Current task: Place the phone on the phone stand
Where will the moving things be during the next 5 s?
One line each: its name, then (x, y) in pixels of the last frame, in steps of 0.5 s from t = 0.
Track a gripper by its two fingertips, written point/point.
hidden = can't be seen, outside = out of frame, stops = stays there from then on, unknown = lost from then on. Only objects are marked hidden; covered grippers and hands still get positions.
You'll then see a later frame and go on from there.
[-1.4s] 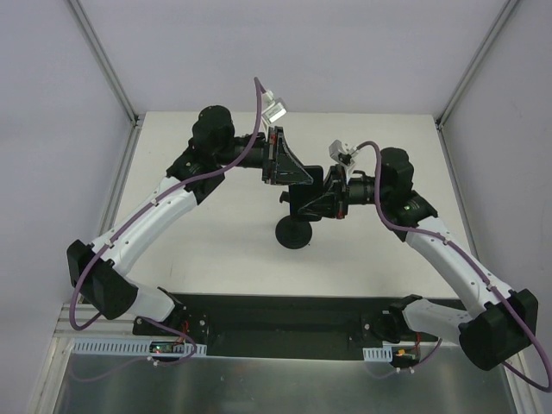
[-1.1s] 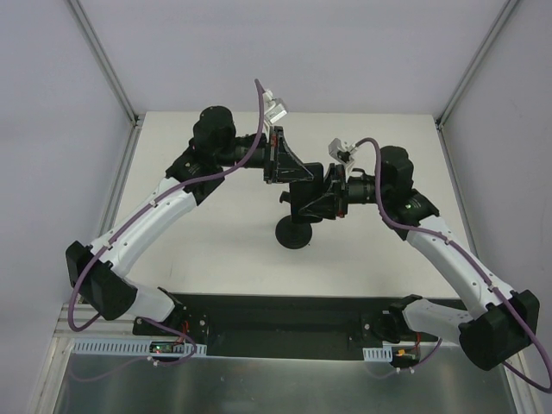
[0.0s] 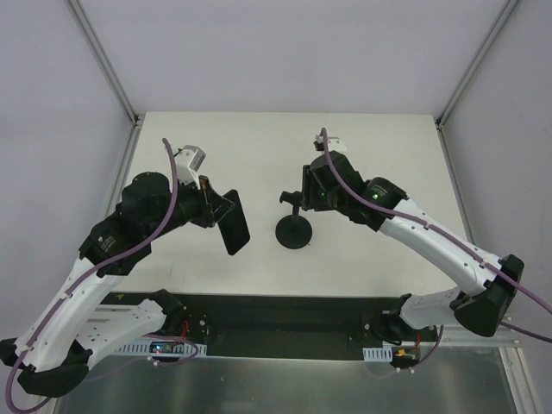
black phone: (233, 223) (236, 224) (241, 226) (272, 219) (300, 215) (304, 211) (293, 206) (289, 208) (287, 208) (288, 209) (285, 205)
black phone stand with round base: (294, 221) (293, 222) (293, 223) (289, 224) (282, 228) (271, 234) (273, 229) (275, 230) (276, 230) (283, 232) (285, 230)
robot's left gripper: (232, 202)/(233, 202) (233, 206)/(234, 207) (239, 205)/(240, 206) (275, 206)/(276, 207) (308, 203)/(308, 205) (311, 197)/(310, 198) (301, 190)/(301, 192) (291, 193)/(291, 195) (287, 191)/(288, 192) (280, 186)/(282, 187) (283, 190)/(284, 191)
robot's right gripper: (302, 197)/(317, 196) (304, 203)/(312, 202) (308, 204)/(311, 203) (306, 202)/(307, 201) (298, 198)/(299, 197) (291, 202)/(292, 201) (293, 198)/(294, 197) (290, 200)/(291, 199) (291, 198)/(292, 197) (297, 197)/(299, 197) (300, 203)/(302, 203)

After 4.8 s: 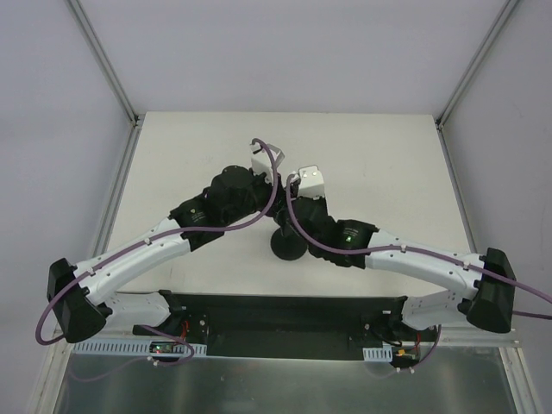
black phone: (288, 210) (275, 190) (263, 187) (261, 190) (261, 191) (260, 191) (272, 175) (297, 137) (322, 100) stops
black phone stand with round base: (288, 233) (274, 216) (263, 210) (261, 211) (261, 212) (261, 212) (272, 196) (297, 160) (322, 124) stops
robot's left gripper: (284, 189)/(285, 190) (272, 174)/(273, 175) (259, 173)/(261, 174) (259, 180)/(264, 187) (222, 149)/(247, 163) (194, 153)/(223, 159) (192, 151)/(221, 158) (198, 153)/(226, 159) (206, 156)/(232, 161) stops
robot's right gripper: (302, 203)/(304, 202) (275, 205)/(282, 204) (313, 191)/(336, 186) (285, 221)/(306, 201) (259, 199)/(285, 180) (243, 190)/(271, 172) (248, 182)/(271, 171) (284, 134)/(309, 129) (317, 85)/(340, 84) (317, 81)/(344, 82) (320, 91)/(353, 85)

